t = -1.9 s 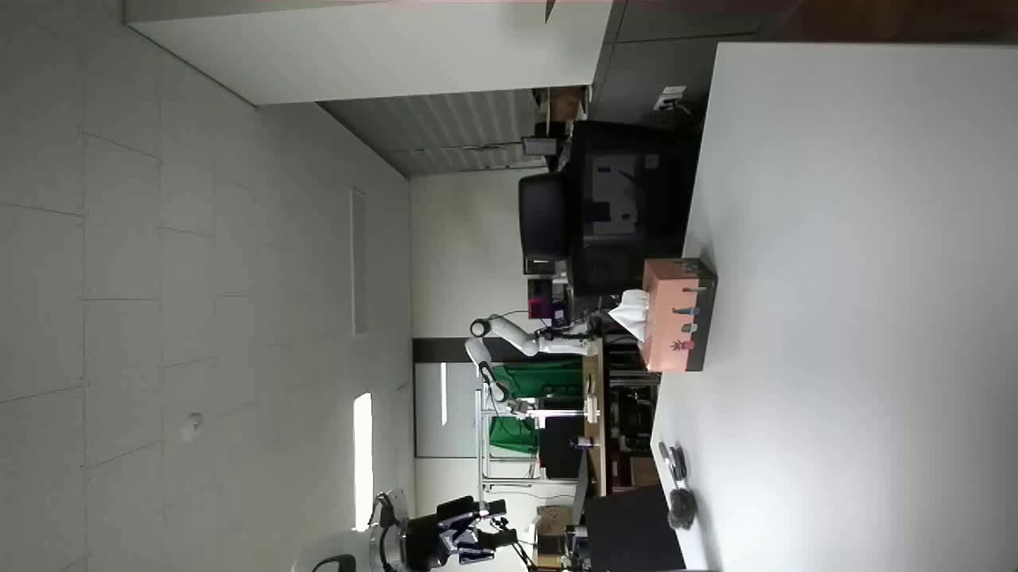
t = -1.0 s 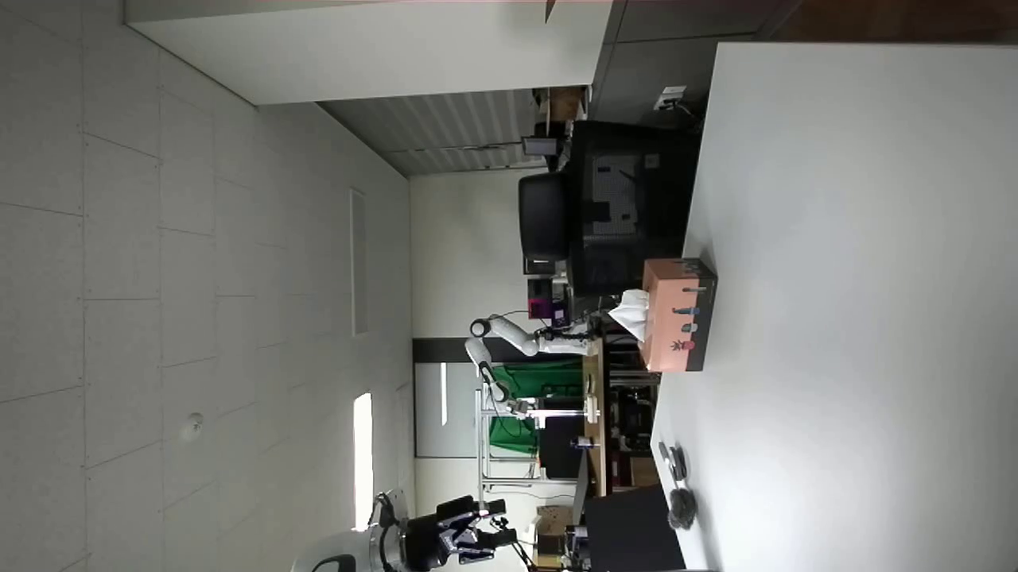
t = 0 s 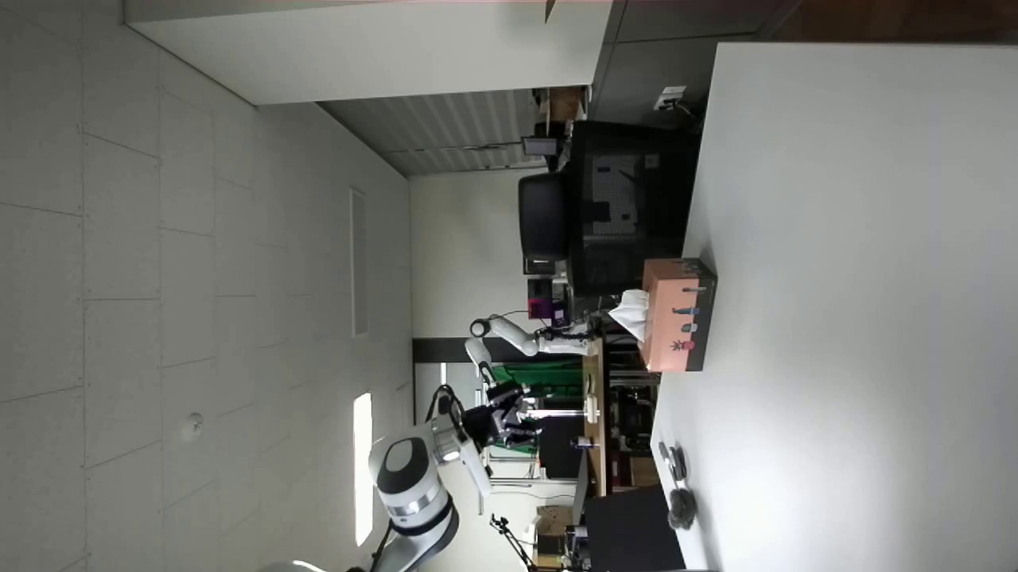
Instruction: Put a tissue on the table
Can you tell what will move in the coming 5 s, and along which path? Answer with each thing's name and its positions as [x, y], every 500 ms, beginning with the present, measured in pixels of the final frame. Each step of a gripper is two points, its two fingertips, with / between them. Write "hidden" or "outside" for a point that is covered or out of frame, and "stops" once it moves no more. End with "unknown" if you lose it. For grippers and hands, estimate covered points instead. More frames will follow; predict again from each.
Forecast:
black two-finger gripper: [533, 392]/[542, 431] [544, 358]/[550, 401] [547, 346]/[552, 392] [547, 346]/[552, 392] [557, 338]/[561, 383] [574, 322]/[577, 365] [592, 306]/[594, 346] [607, 300]/[609, 338] stops

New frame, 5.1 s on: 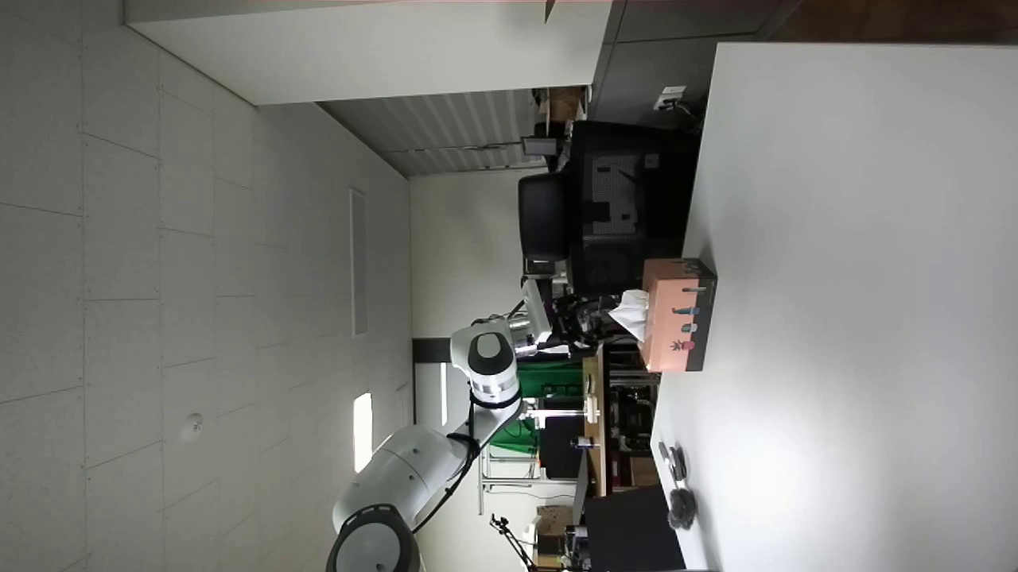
white tissue: [633, 315] [633, 315] [633, 315] [633, 315] [630, 315] [617, 319] [595, 334] [589, 370] [614, 390] [646, 383] [679, 390]
black two-finger gripper: [616, 299]/[617, 337] [620, 299]/[623, 331] [626, 304]/[628, 321] [630, 307]/[630, 313] [621, 309]/[621, 313] [593, 316]/[593, 320] [564, 333]/[564, 337] [561, 362]/[560, 365] [585, 380]/[584, 383] [614, 376]/[612, 379] [634, 392]/[633, 395]

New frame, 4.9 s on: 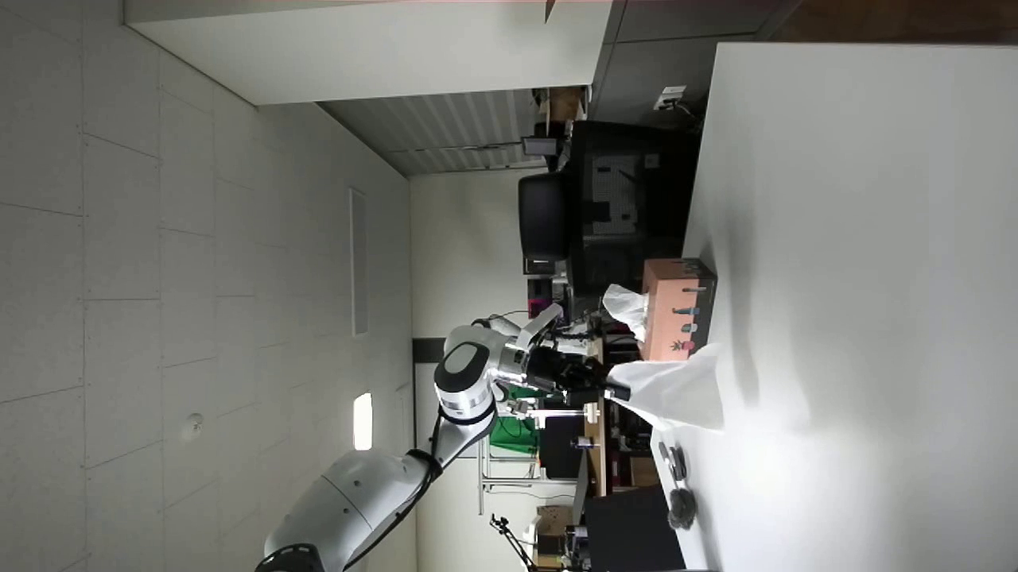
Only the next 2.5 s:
white tissue: [673, 389] [722, 397] [752, 403] [764, 396] [770, 386] [779, 383]
black two-finger gripper: [630, 392]/[628, 396] [661, 390]/[660, 394] [697, 384]/[695, 388] [715, 368]/[713, 374] [709, 340]/[698, 354] [695, 311]/[687, 334]

